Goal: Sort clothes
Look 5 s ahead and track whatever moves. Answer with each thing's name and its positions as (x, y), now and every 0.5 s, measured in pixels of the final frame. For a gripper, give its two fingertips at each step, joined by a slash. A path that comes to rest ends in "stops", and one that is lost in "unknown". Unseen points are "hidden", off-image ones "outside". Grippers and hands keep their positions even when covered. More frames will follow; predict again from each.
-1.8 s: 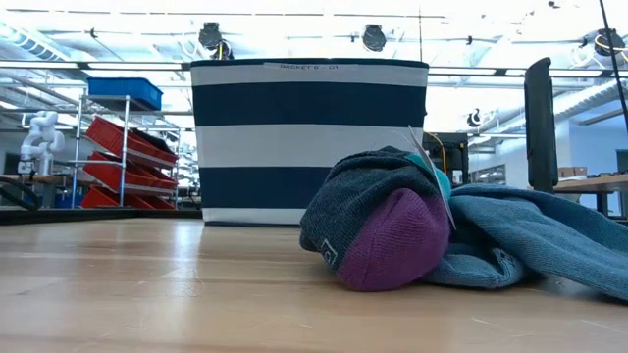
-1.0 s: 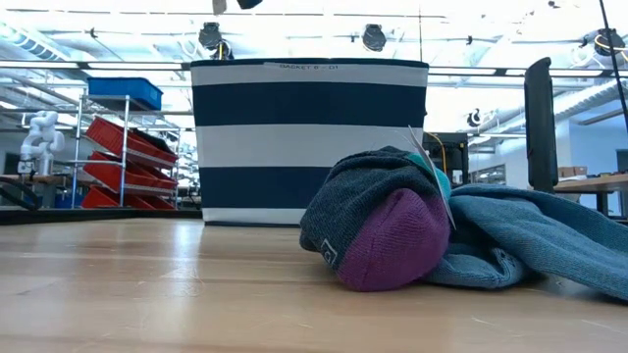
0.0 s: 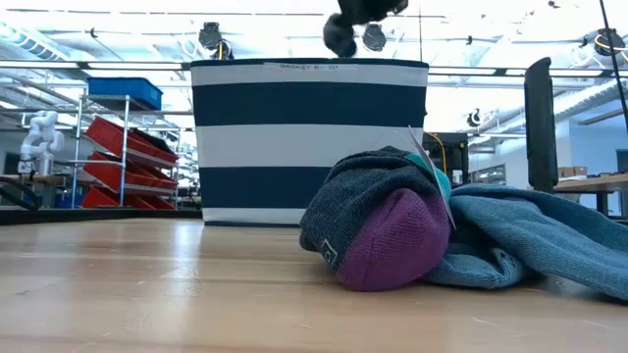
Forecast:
dark blue-gray socks: (341, 33) (344, 54) (344, 50) (343, 49) (346, 51) hidden hidden hidden hidden hidden hidden
right gripper: (342, 19)/(347, 24) (340, 43)/(344, 47) (339, 39)/(343, 43) (339, 37)/(342, 41) (340, 40)/(344, 44) (339, 39)/(344, 47) (336, 37)/(342, 49) (334, 34)/(341, 51) (349, 49)/(356, 61) (364, 64)/(370, 71) (379, 78)/(385, 80)

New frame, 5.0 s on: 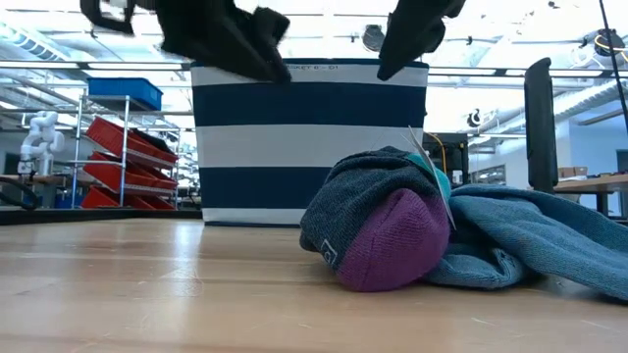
purple, gray and teal socks: (377, 219) (377, 219) (377, 220) (378, 218) (357, 189) (330, 153) (302, 118) (239, 63) (198, 12) (176, 4) (175, 2)
left gripper: (273, 81)/(289, 81) (309, 122)/(332, 123) (337, 159)/(359, 158) (344, 183)/(357, 179) (329, 155)/(340, 150) (308, 115)/(320, 108) (286, 74)/(299, 67) (233, 39)/(241, 34) outside outside outside
right gripper: (379, 78)/(385, 80) (388, 119)/(394, 121) (378, 129)/(383, 132) (378, 129)/(383, 132) (376, 128)/(381, 131) (373, 127)/(379, 130) (371, 126)/(377, 128) (364, 117)/(370, 120) (339, 69)/(346, 75) (336, 2)/(341, 6) (310, 8)/(315, 10)

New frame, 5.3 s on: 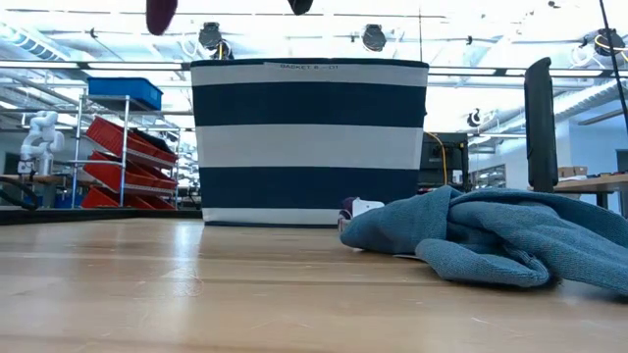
purple, gray and teal socks: (163, 2) (159, 2) (173, 4) (180, 6) hidden hidden (309, 2) (344, 8) (342, 22) (352, 40) hidden
right gripper: (295, 14)/(301, 15) (294, 14)/(300, 15) (295, 15)/(301, 16) (296, 18)/(302, 21) outside outside outside (356, 0)/(361, 0) (350, 3)/(354, 8) (347, 6)/(353, 14) (342, 2)/(358, 21)

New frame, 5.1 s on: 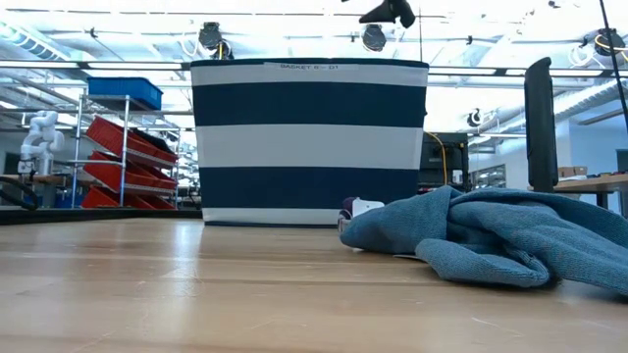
left gripper: outside outside outside outside outside outside (206, 16)/(212, 11) (234, 56)/(244, 53) (298, 137)/(310, 127) (333, 212)/(345, 197) (341, 221)/(351, 204)
right gripper: (341, 1)/(358, 22) (341, 0)/(355, 21) (341, 3)/(353, 21) (346, 11)/(349, 15) outside outside (347, 24)/(352, 29) (356, 44)/(361, 49) (382, 74)/(388, 80) (399, 81)/(407, 87) (391, 68)/(399, 74)

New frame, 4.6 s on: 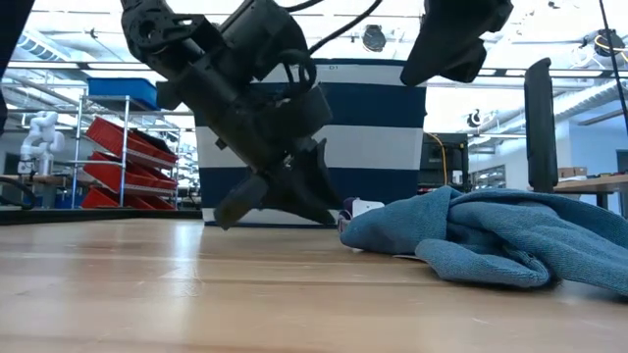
white socks with tag: (379, 220) (379, 220) (379, 220) (375, 220) (371, 220) (357, 219) (336, 204) (308, 134) (260, 86) (248, 73) (247, 72)
left gripper: (335, 225)/(346, 210) (342, 220)/(352, 202) (344, 207)/(355, 188) (339, 221)/(349, 203) (334, 234)/(343, 218) (320, 231)/(327, 218) (300, 204)/(308, 196) (287, 104)/(297, 95) (244, 50)/(256, 43) (233, 35)/(245, 27) (233, 35)/(245, 27)
right gripper: (400, 79)/(408, 85) (389, 65)/(396, 72) (369, 40)/(376, 47) (369, 40)/(376, 47) (370, 40)/(377, 47) (371, 39)/(378, 46) (368, 37)/(375, 45) (358, 24)/(366, 34) (322, 25)/(335, 53) (267, 41)/(298, 83) (240, 53)/(275, 89)

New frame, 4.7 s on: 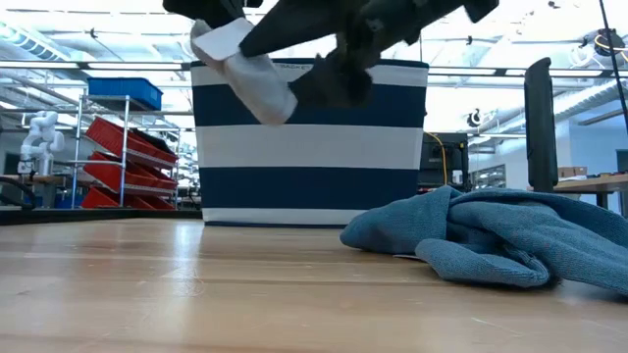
white socks with tag: (246, 72) (248, 72) (250, 72) (258, 80) (278, 42) (303, 14) (330, 15) (357, 16) (357, 29) (352, 41) (350, 40)
left gripper: (233, 33)/(244, 25) (233, 37)/(246, 27) (233, 40)/(247, 29) (212, 19)/(235, 9) outside outside outside outside outside outside outside
right gripper: (241, 51)/(283, 95) (239, 55)/(269, 84) (237, 58)/(256, 74) (244, 71)/(258, 81) (269, 32)/(280, 40) (299, 1)/(308, 9) (326, 3)/(333, 10) (353, 5)/(359, 11) (352, 20)/(359, 26) (347, 32)/(354, 38) (345, 27)/(353, 33)

